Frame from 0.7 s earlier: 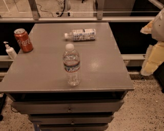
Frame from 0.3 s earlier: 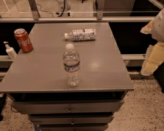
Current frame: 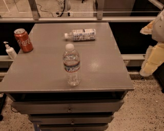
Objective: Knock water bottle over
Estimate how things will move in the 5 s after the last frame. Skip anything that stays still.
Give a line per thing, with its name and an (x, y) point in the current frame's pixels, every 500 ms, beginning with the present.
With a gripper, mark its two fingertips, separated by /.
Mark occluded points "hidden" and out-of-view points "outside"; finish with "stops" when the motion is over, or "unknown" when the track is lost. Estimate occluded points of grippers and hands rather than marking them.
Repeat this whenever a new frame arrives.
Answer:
clear water bottle with red-edged label: (72, 65) (72, 65) (72, 65) (72, 65) (72, 65) (69, 66) (69, 61) (69, 53) (64, 54) (60, 61) (66, 61)
robot gripper with yellow fingers: (142, 74)/(141, 32) (123, 80)/(124, 42) (104, 82)/(107, 48) (85, 82)/(90, 52) (66, 82)/(72, 56) (60, 72)/(65, 59) (61, 66)/(64, 55) (63, 60)/(64, 49) (60, 63)/(58, 51) (58, 71)/(53, 57) (65, 71)/(60, 58)

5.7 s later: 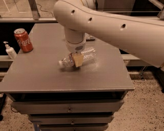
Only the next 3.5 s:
clear water bottle with red-edged label: (78, 57) (80, 55) (80, 54) (82, 55) (81, 54) stops
robot gripper with yellow fingers: (78, 68)/(74, 56) (79, 66)/(75, 55) (81, 66)/(76, 52) (86, 71)/(76, 45) (89, 73)/(77, 43) (99, 69)/(90, 38) (110, 65)/(102, 33) (117, 63)/(110, 30)

